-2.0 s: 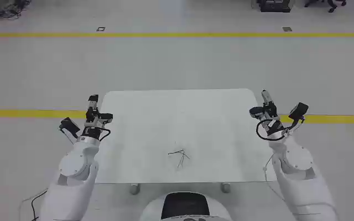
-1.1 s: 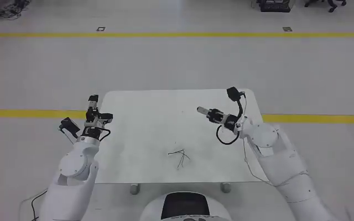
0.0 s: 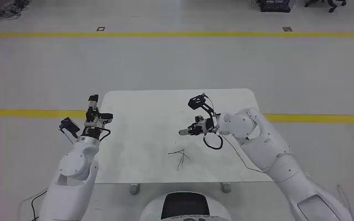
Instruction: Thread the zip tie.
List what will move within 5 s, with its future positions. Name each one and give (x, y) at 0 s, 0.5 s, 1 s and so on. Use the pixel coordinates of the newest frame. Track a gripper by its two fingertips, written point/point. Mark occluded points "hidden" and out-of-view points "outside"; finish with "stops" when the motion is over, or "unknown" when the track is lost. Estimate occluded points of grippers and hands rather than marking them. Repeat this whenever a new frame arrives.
robot's right gripper: (179, 133)/(198, 122) (181, 142)/(199, 125) (185, 158)/(198, 134) (183, 165)/(191, 138) (182, 170)/(189, 142) (180, 170)/(187, 142) (179, 171)/(186, 143) (177, 170)/(185, 143) (180, 164)/(184, 151) (179, 164)/(182, 151) (179, 164)/(182, 153)

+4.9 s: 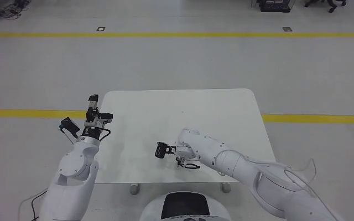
robot's right gripper: (179, 164)/(182, 153) (178, 162)/(180, 154) (180, 166)/(182, 158) (182, 167)/(185, 157) (181, 167)/(184, 156) (180, 167)/(182, 155) (177, 165)/(180, 154) (178, 168)/(181, 159) (179, 167)/(182, 158) (177, 167)/(180, 157) (180, 164)/(180, 162)

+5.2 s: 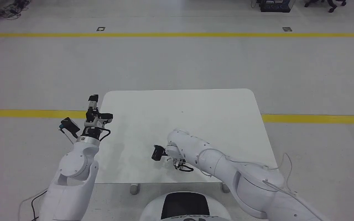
robot's right gripper: (180, 163)/(180, 163) (178, 163)/(179, 159) (178, 168)/(180, 158) (179, 168)/(182, 158) (180, 163)/(180, 163) (179, 161)/(179, 161) (180, 165)/(181, 161) (181, 163)/(181, 162) (180, 161)/(180, 161) (182, 158)/(182, 158) (184, 154)/(184, 154)

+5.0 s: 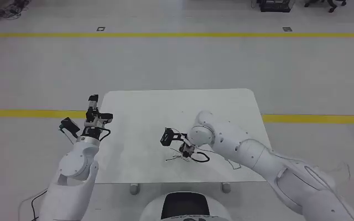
black zip tie: (180, 153) (185, 147) (189, 145) (194, 145) (196, 145) (195, 145) (193, 146) (192, 148) (190, 151) (190, 154) (188, 156)
robot's left gripper: (108, 116)/(95, 96) (108, 116)/(95, 96) (108, 116)/(95, 96) (108, 116)/(95, 96) (108, 116)/(95, 96) (111, 114)/(99, 95) (131, 117)/(124, 98) (145, 117)/(141, 102) (153, 120)/(150, 107) (163, 129)/(162, 118) (170, 137)/(168, 126)
robot's right gripper: (184, 154)/(184, 154) (189, 150)/(189, 150) (190, 148)/(190, 148) (197, 148)/(197, 148) (200, 149)/(200, 149) (196, 150)/(197, 150) (197, 149)/(197, 149) (194, 153)/(195, 153) (193, 156)/(193, 156) (193, 157)/(193, 157) (190, 161)/(190, 161)

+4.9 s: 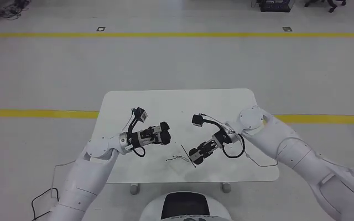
black zip tie: (188, 156) (187, 155) (186, 153) (184, 150) (183, 148) (183, 148) (183, 148) (182, 148) (181, 148) (179, 145) (173, 135)
robot's left gripper: (169, 137)/(167, 126) (170, 135)/(170, 127) (172, 137)/(174, 127) (175, 139)/(174, 126) (177, 138)/(177, 130) (178, 141)/(179, 134) (178, 140)/(180, 135) (179, 140)/(180, 137) (180, 139)/(180, 138) (176, 134)/(176, 134) (172, 129)/(172, 129)
robot's right gripper: (191, 161)/(191, 161) (189, 161)/(189, 161) (188, 159)/(188, 159) (187, 155)/(187, 155) (184, 152)/(184, 152) (184, 151)/(184, 151) (184, 151)/(184, 151) (183, 151)/(183, 151) (182, 151)/(182, 151) (182, 148)/(184, 149) (185, 145)/(191, 145)

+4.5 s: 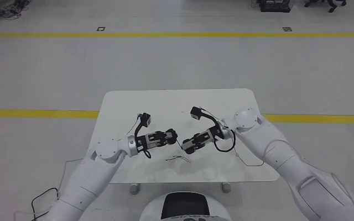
black zip tie: (179, 145) (173, 135) (167, 126) (160, 117) (162, 118) (166, 119) (171, 122) (174, 124) (176, 125) stops
robot's left gripper: (176, 134)/(176, 134) (172, 129)/(172, 129) (165, 119)/(165, 119) (155, 114)/(155, 114) (157, 115)/(157, 115) (159, 116)/(159, 116) (166, 119)/(166, 119) (168, 121)/(168, 121) (170, 123)/(170, 123) stops
robot's right gripper: (182, 148)/(184, 149) (185, 145)/(191, 145) (184, 141)/(191, 139) (185, 135)/(191, 135) (188, 123)/(192, 128) (189, 119)/(190, 128) (190, 121)/(188, 132) (186, 123)/(185, 130) (185, 125)/(184, 130) (184, 127)/(183, 130) (183, 128)/(183, 129)

